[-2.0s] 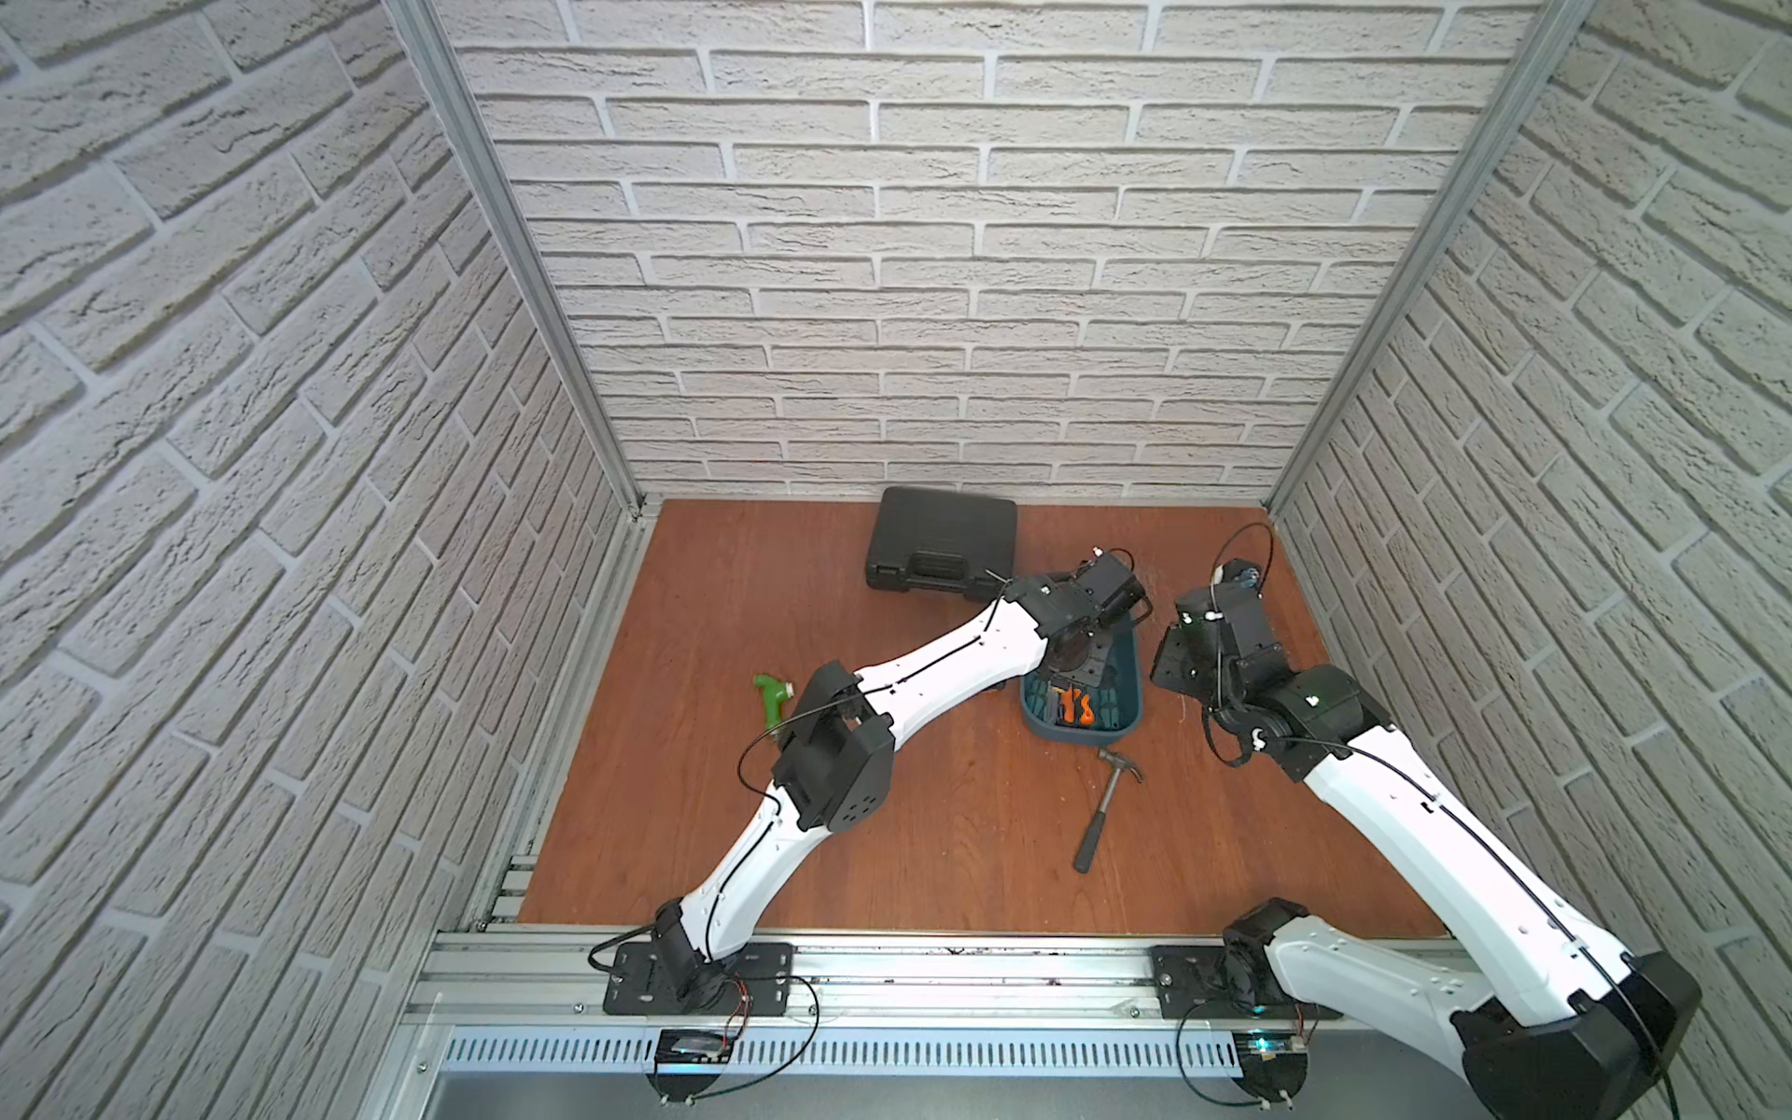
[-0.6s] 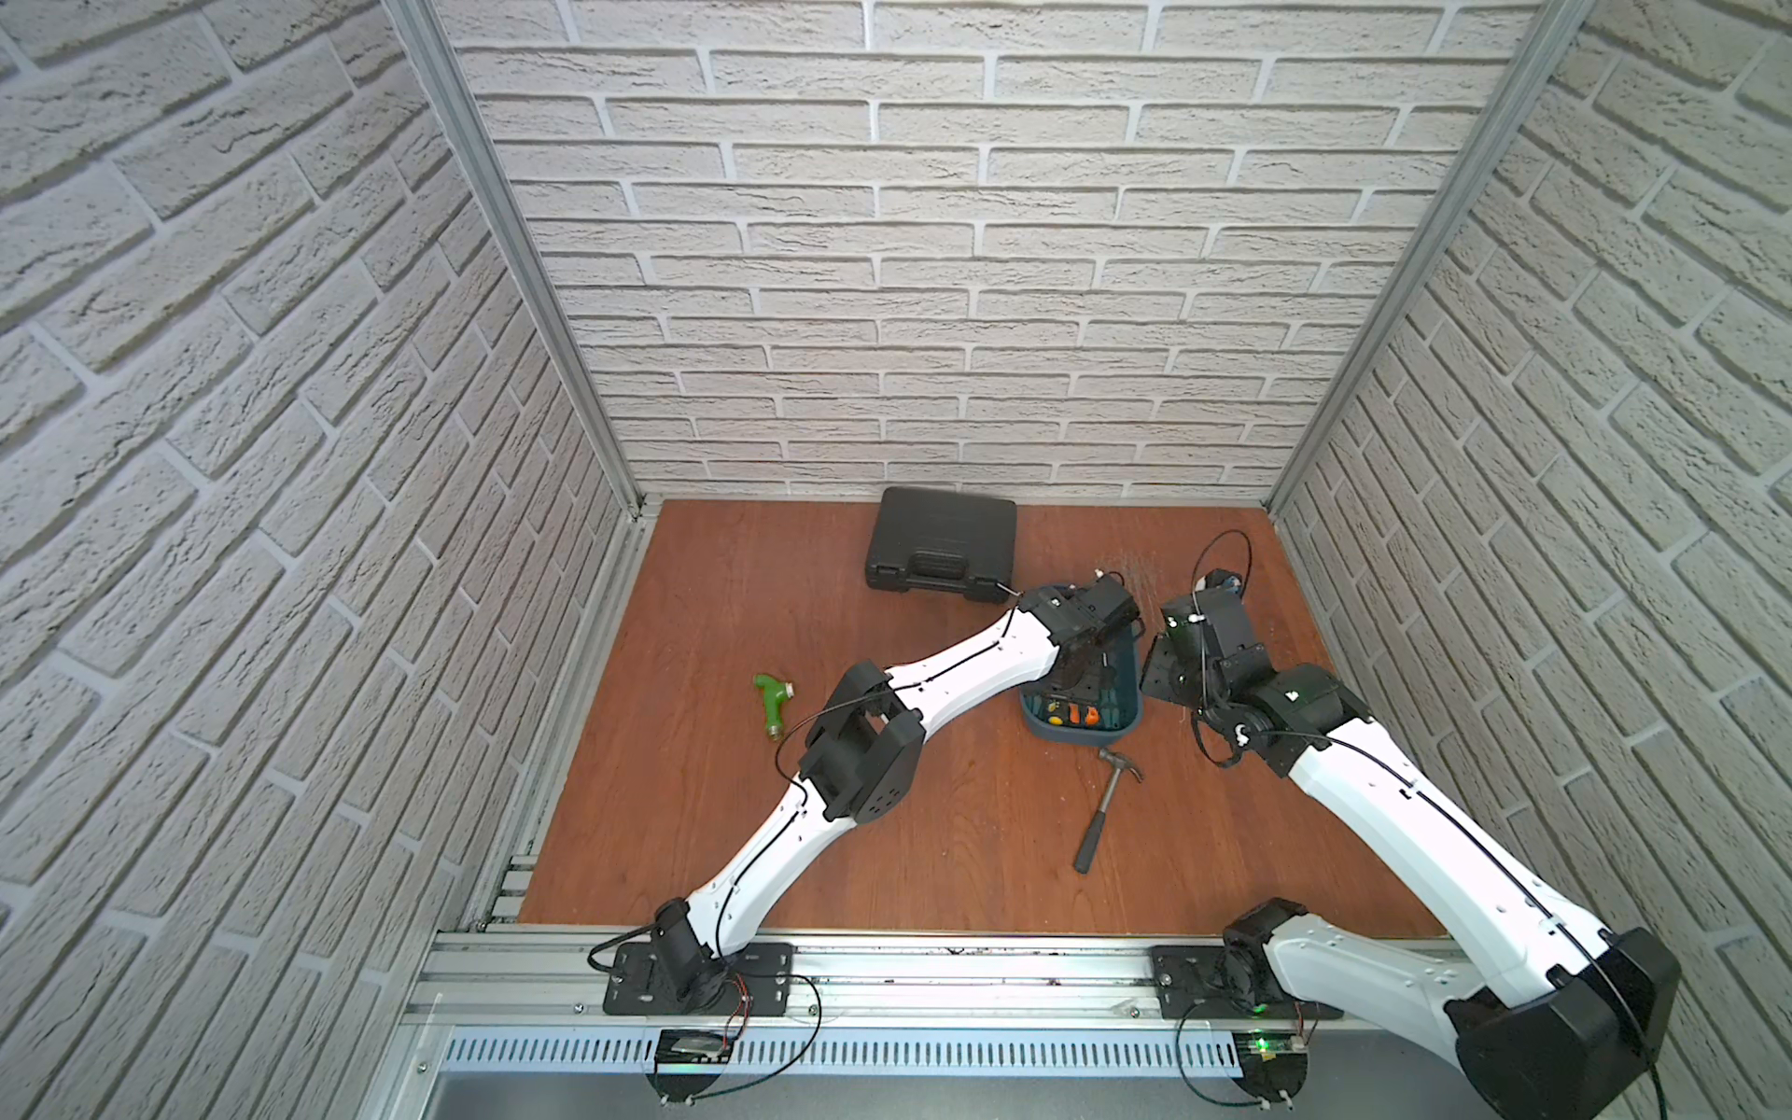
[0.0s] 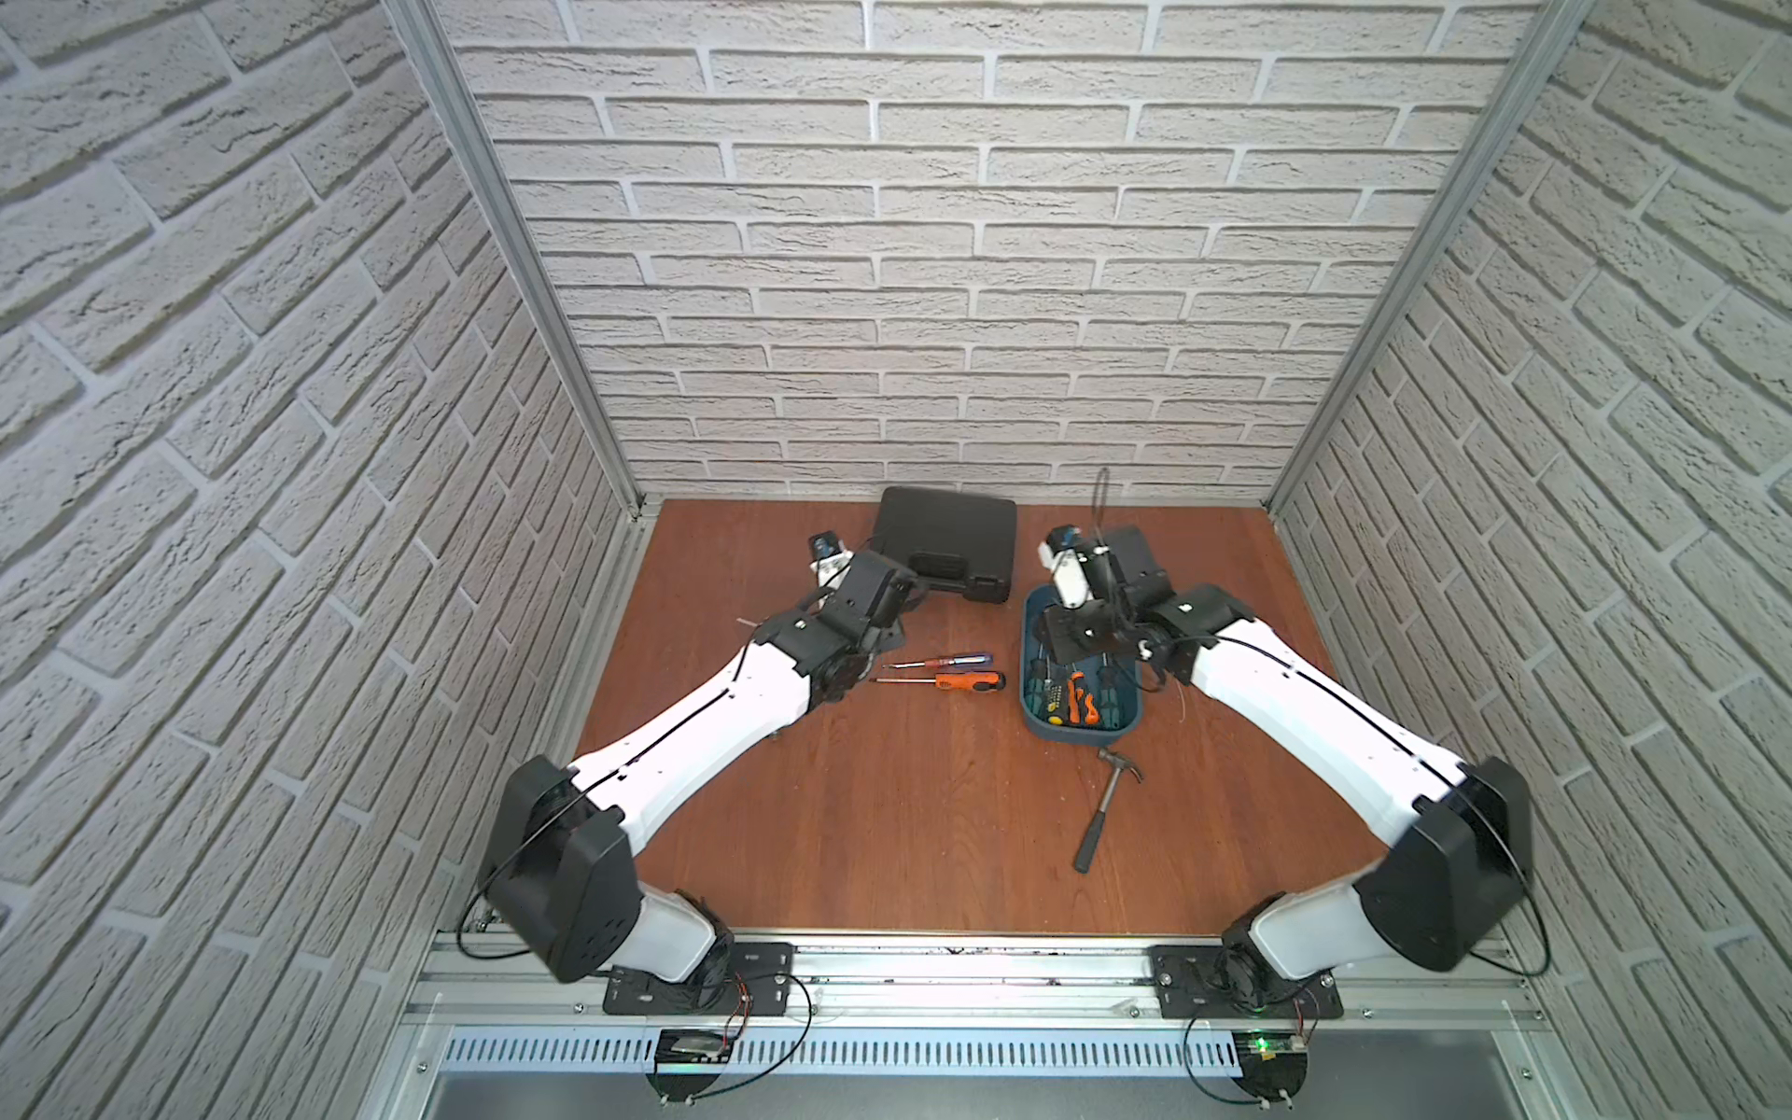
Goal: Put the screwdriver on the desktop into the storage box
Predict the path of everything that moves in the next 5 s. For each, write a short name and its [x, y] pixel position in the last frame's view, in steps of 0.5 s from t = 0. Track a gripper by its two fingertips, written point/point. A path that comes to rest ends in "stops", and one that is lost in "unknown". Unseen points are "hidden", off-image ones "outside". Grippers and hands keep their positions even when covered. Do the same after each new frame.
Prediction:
orange-handled screwdriver: [941, 680] [941, 680] [941, 680] [941, 678] [935, 679] [923, 684] [900, 698] [930, 678] [1047, 680] [1085, 680] [1080, 677]
robot's left gripper: [843, 625]/[884, 610] [712, 747]/[742, 711] [702, 776]/[727, 735] [710, 776]/[734, 735] [714, 778]/[737, 737] [714, 779]/[737, 738] [711, 778]/[734, 737] [709, 781]/[732, 739] [712, 780]/[737, 739] stops
robot's right gripper: [1034, 631]/[1060, 624] [953, 679]/[969, 662] [960, 682]/[977, 666] [965, 700]/[982, 685] [954, 713]/[970, 698] [942, 719]/[956, 704] [928, 737]/[940, 722] [953, 710]/[968, 696] [1061, 686]/[1083, 687] [1067, 699]/[1089, 702] [1068, 687]/[1105, 690]

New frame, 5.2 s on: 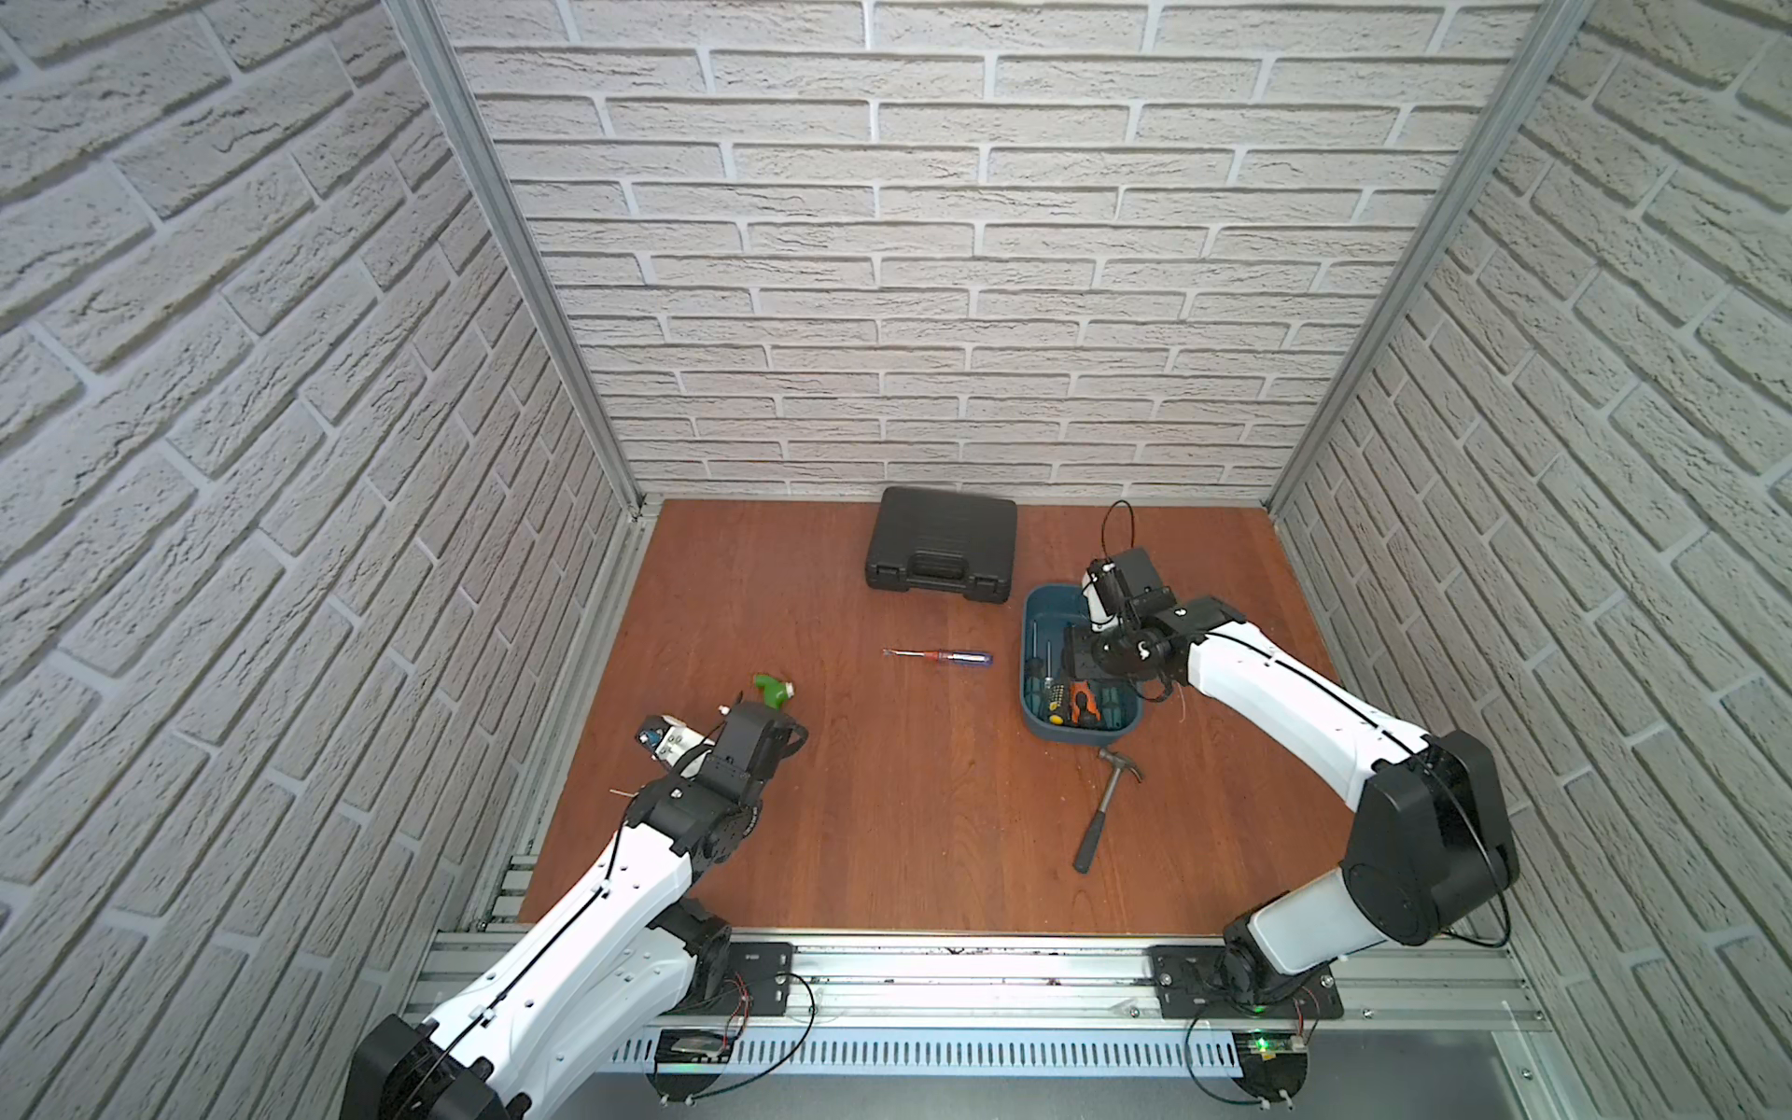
blue and red screwdriver: [938, 655] [938, 655] [938, 655] [938, 655] [943, 655] [944, 655] [944, 653] [970, 645] [1074, 649] [1099, 666] [1104, 670]
robot's right gripper: [1061, 662]/[1098, 662] [957, 664]/[982, 638] [934, 664]/[955, 639] [948, 672]/[969, 649] [955, 675]/[974, 652] [952, 671]/[968, 651] [957, 668]/[963, 661] [962, 647]/[969, 640] [1059, 642]/[1070, 640] [1105, 669]/[1117, 669] [1099, 688]/[1111, 688]

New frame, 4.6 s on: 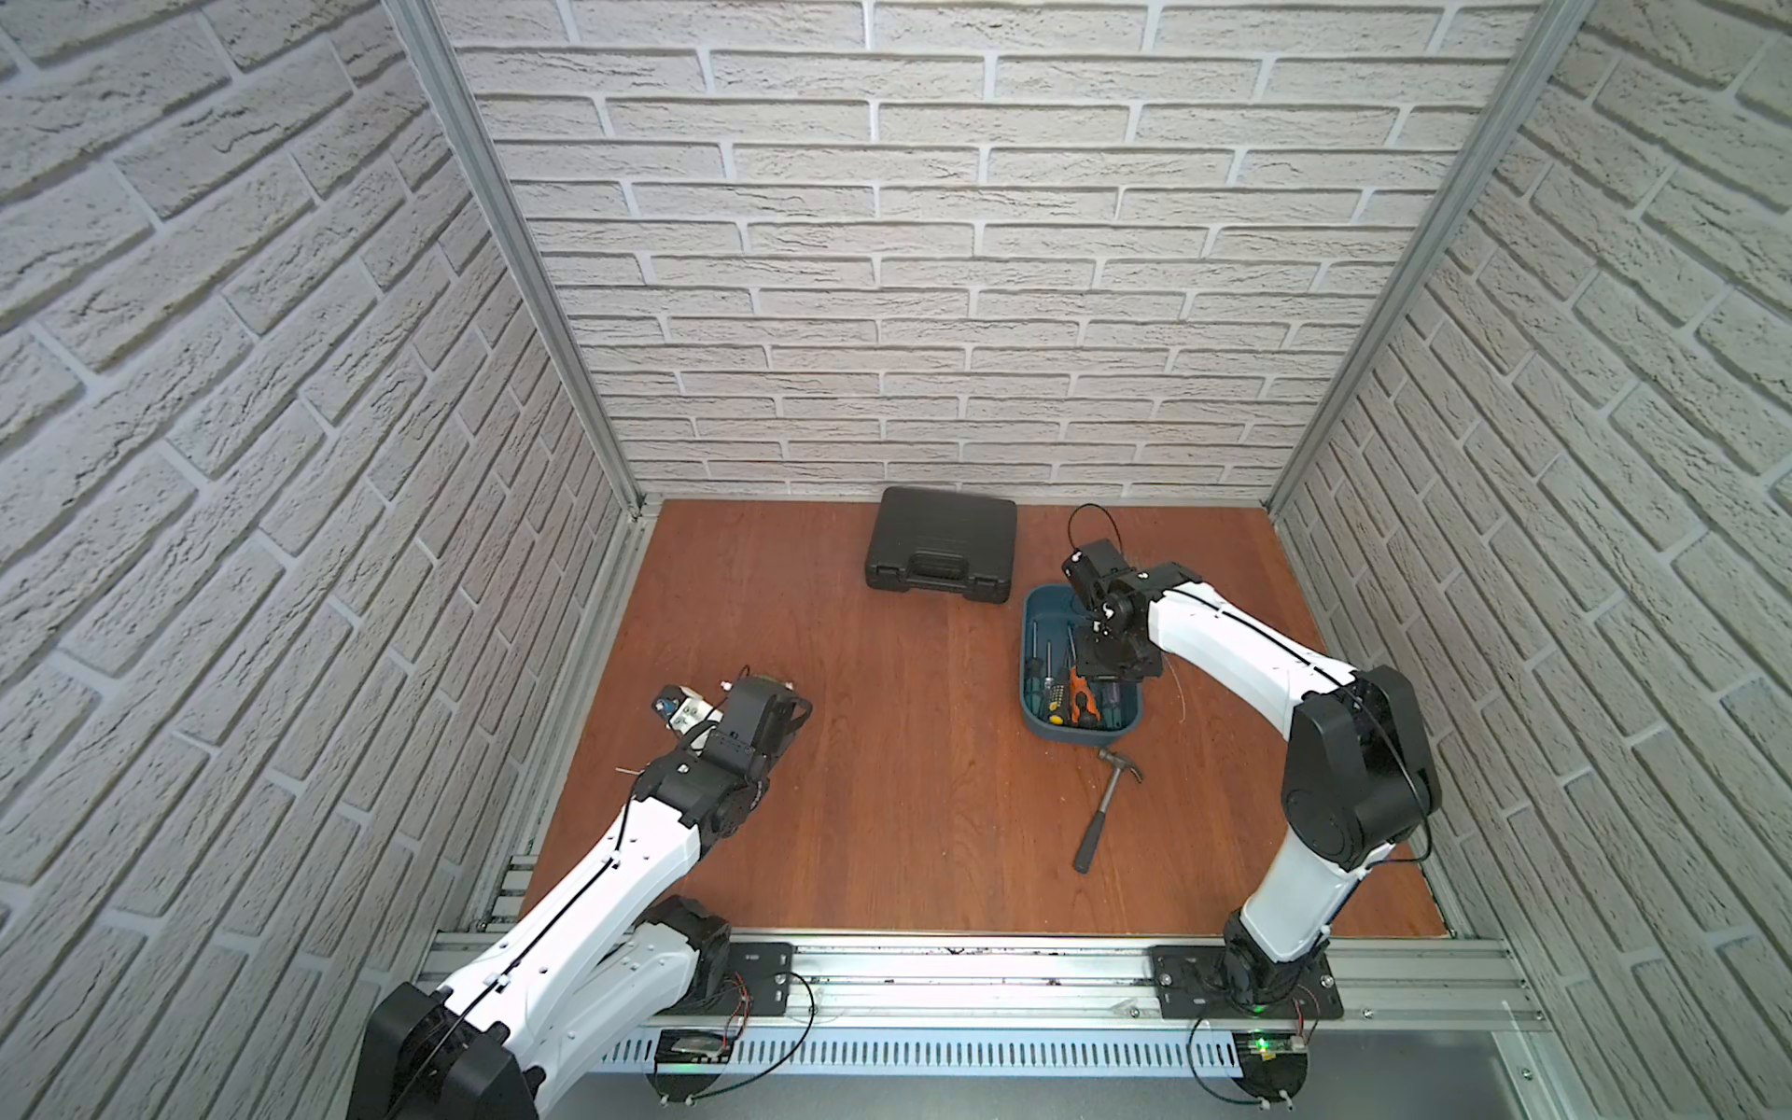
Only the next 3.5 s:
robot's left gripper: [737, 756]/[765, 718] [737, 756]/[765, 718] [738, 756]/[765, 718] [731, 755]/[760, 719] [613, 731]/[673, 685] [600, 723]/[667, 690] [667, 663]/[735, 657] [670, 657]/[738, 652]
robot's right gripper: [1102, 674]/[1114, 674] [1098, 691]/[1110, 691] [1088, 686]/[1124, 686] [1140, 612]/[1196, 618] [1200, 671]/[1265, 690] [1162, 652]/[1220, 658] [1150, 654]/[1212, 657] [1146, 653]/[1214, 656]

